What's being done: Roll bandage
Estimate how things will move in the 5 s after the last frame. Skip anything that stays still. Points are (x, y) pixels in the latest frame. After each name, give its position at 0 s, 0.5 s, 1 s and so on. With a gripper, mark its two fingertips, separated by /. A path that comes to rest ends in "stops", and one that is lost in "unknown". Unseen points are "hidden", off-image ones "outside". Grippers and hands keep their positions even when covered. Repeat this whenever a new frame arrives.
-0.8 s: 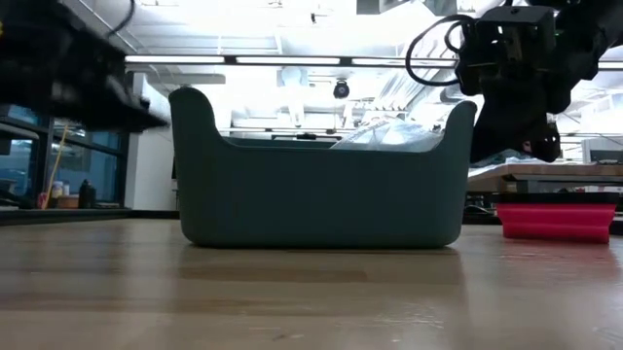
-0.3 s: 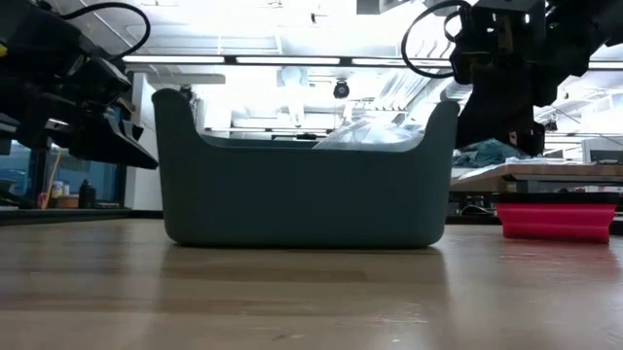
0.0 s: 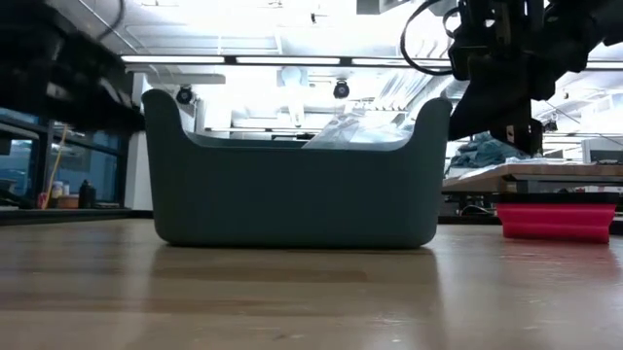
dark green plastic bin: (296, 181) (286, 181) (280, 181) stops
clear plastic bag: (358, 155) (347, 155) (341, 155) stops
robot's left gripper: (161, 129)/(161, 129) (159, 55)/(159, 55) (161, 66)/(161, 66) (161, 67)/(161, 67) (161, 69)/(161, 69) (161, 71)/(160, 71) stops
robot's right gripper: (441, 138)/(441, 138) (428, 128)/(428, 128) (449, 77)/(449, 77) (455, 123)/(455, 123) (485, 193)/(485, 193) (465, 180)/(465, 180) (478, 169)/(478, 169) (483, 88)/(483, 88) (486, 91)/(486, 91) stops

